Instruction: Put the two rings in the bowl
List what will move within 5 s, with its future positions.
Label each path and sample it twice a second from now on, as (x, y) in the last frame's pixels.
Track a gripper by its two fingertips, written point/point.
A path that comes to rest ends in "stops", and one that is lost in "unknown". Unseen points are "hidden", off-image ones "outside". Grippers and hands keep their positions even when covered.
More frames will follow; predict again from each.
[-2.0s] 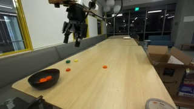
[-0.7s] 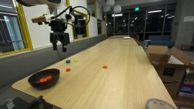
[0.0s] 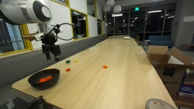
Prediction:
dark orange ring: (68, 70) (68, 70) (68, 70) (68, 70) (68, 70) (68, 70) (68, 70) (69, 70) (64, 69) (55, 66) (46, 63)
gripper: (57, 61)/(49, 60) (64, 64)/(55, 63) (69, 67)/(61, 66) (73, 69)/(65, 68) (70, 68)/(64, 66) (71, 69)/(64, 67) (73, 70)/(66, 69) (72, 72)/(67, 70) (71, 71)/(68, 70) (67, 65)/(64, 64) (51, 64)/(46, 63)

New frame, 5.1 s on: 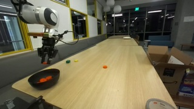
dark orange ring: (45, 63) (43, 71) (40, 83) stops
gripper: (49, 64)/(44, 63) (44, 65)/(37, 64) (51, 63)/(39, 61) (73, 55)/(63, 54) (98, 55)/(88, 54) (108, 62)/(99, 60) (109, 63)/(101, 60) (110, 64)/(102, 62) (109, 67)/(103, 63) (109, 68)/(102, 65) (108, 70)/(101, 66)

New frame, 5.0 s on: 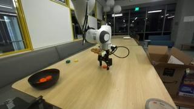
bright orange ring: (105, 67) (105, 67) (105, 67) (102, 67) (97, 67) (75, 67) (53, 68) (44, 73) (40, 80) (38, 83) (38, 83)
gripper: (108, 70)/(101, 66) (109, 69)/(102, 66) (109, 69)/(103, 66) (107, 69)/(104, 67) (100, 67)/(97, 66) (79, 65)/(76, 64) (55, 68)/(51, 67) (45, 70)/(40, 70) (47, 70)/(38, 70) (52, 57)/(41, 59) (47, 35)/(37, 39)

